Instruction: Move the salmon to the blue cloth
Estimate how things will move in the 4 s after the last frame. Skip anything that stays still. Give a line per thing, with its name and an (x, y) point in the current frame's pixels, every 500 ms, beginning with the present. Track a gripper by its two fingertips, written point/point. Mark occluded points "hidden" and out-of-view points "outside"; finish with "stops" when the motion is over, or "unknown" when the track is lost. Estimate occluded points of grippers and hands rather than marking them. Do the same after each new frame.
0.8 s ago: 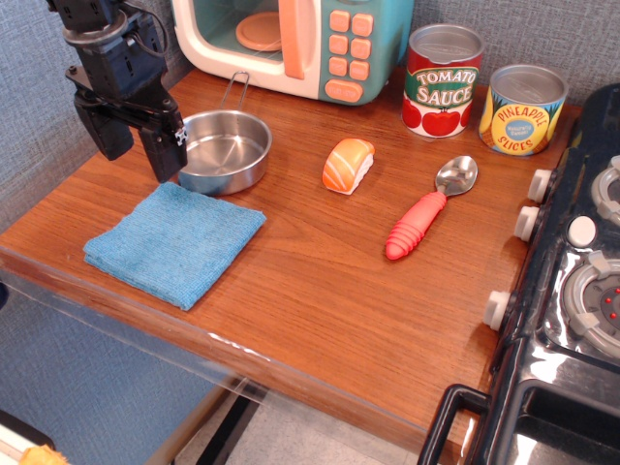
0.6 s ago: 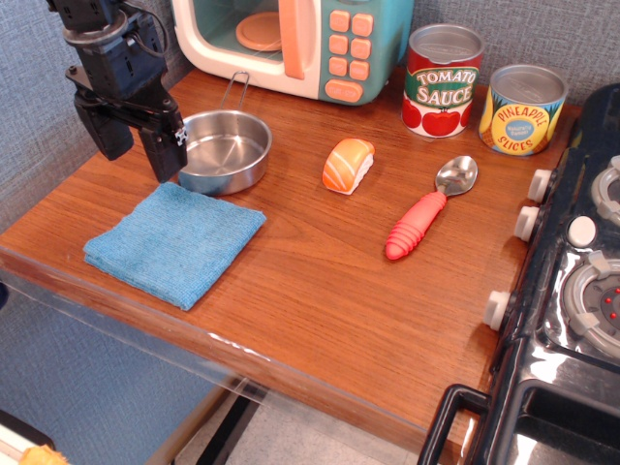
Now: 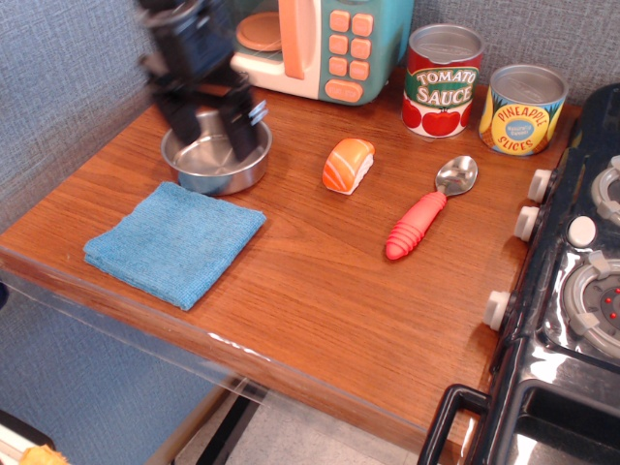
orange salmon sushi: (349, 166) (349, 166) (349, 166) (344, 164) (272, 154) (182, 141) (134, 183) (109, 227) (127, 232)
black robot gripper: (189, 139)/(243, 156) (286, 127)/(346, 141) (309, 161)/(365, 177) (318, 178)/(360, 191) (248, 167)/(289, 181) (159, 154)/(203, 171) (109, 194)/(151, 212) (82, 237)/(122, 256) (100, 240)/(145, 261)

